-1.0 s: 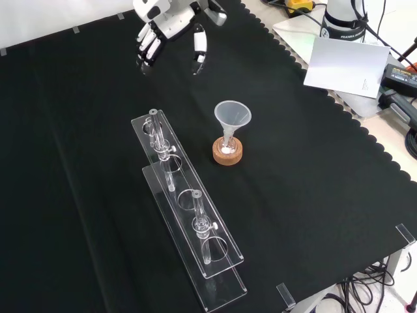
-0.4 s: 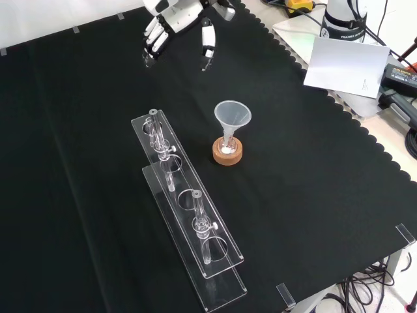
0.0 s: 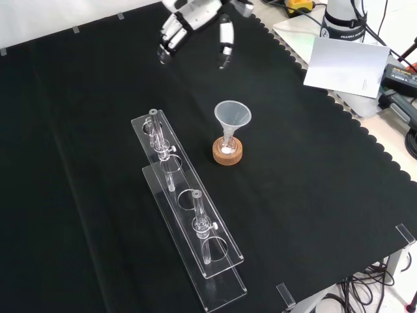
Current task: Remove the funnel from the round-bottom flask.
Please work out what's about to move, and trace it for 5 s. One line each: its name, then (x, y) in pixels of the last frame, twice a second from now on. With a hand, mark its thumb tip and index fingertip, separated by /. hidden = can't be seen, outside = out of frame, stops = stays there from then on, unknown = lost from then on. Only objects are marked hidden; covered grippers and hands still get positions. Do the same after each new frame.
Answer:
five-fingered robot hand: (222, 68)/(163, 63) (261, 79)/(200, 78) (274, 88)/(214, 89) (275, 101)/(216, 100) (274, 111)/(217, 111) (269, 118)/(213, 119) (265, 120)/(208, 120) (263, 122)/(207, 123) (260, 124)/(208, 127) (256, 125)/(207, 130) (252, 126)/(206, 132)

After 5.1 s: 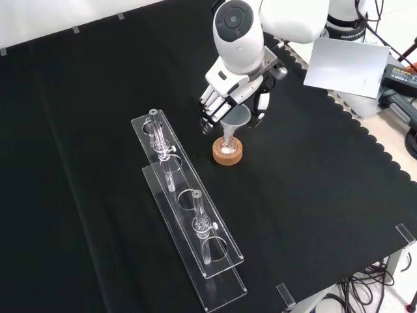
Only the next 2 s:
translucent plastic funnel: (232, 118) (233, 115) (236, 109) (238, 99) (238, 90)
five-fingered robot hand: (251, 127)/(206, 132) (249, 125)/(207, 129) (251, 119)/(209, 122) (252, 110)/(210, 111) (252, 102)/(209, 102)

